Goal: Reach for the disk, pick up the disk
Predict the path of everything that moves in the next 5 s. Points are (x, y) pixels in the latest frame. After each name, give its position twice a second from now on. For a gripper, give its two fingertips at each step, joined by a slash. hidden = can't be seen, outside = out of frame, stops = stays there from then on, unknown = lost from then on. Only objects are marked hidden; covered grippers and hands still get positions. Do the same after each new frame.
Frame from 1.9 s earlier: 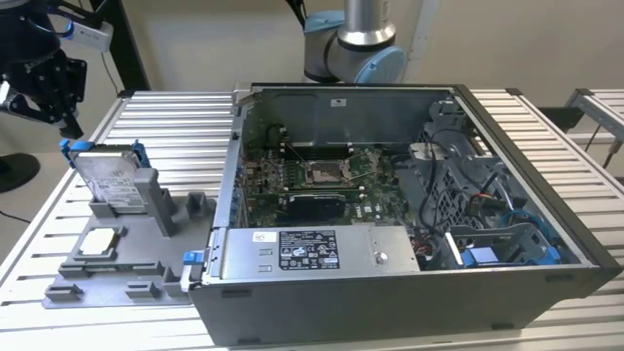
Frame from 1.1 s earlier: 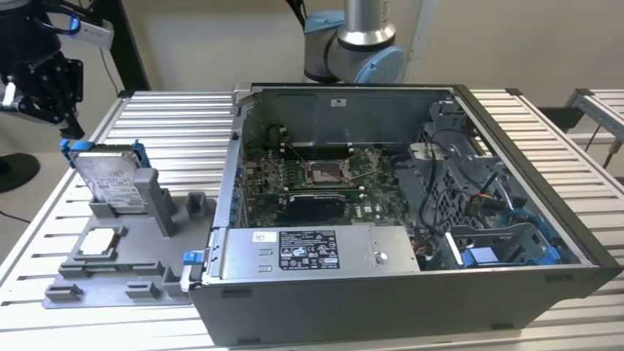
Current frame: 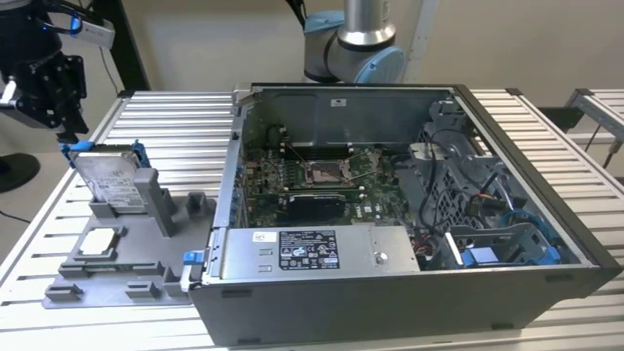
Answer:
black robot gripper: (68, 142)/(81, 132) (64, 145)/(84, 127) (63, 149)/(87, 127) (67, 154)/(90, 131) (71, 159)/(93, 136) (75, 164)/(96, 140) (78, 168)/(98, 145) (81, 172)/(101, 150) (84, 176)/(103, 154) (86, 180)/(105, 158) (88, 184)/(107, 161)

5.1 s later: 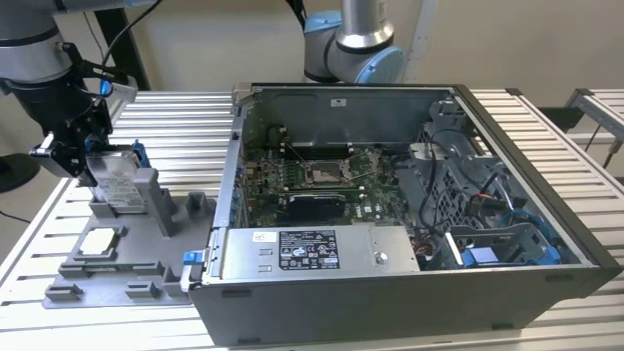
black robot gripper: (89, 185)/(107, 162) (90, 186)/(108, 163) (91, 187)/(109, 164) (92, 187)/(109, 165) (93, 188)/(110, 165) (94, 187)/(108, 168) (96, 186)/(106, 172) stops

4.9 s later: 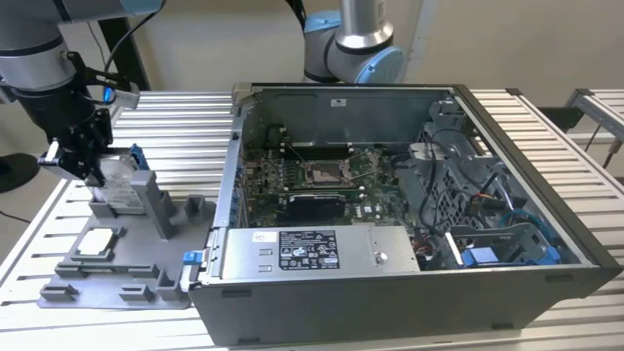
hard disk in blue caddy: (109, 179) (109, 179) (108, 178) (107, 175) (106, 172) (105, 169) (103, 166) (103, 165) (102, 162) (100, 159) (99, 157)
black robot gripper: (97, 185)/(103, 175) (97, 185)/(103, 175) (95, 184)/(102, 173) (93, 182)/(100, 171) (91, 179)/(98, 168) (90, 176)/(97, 165) (87, 173)/(94, 162) (86, 171)/(93, 160) (85, 168)/(92, 157) (83, 164)/(89, 154) (81, 162)/(88, 151)

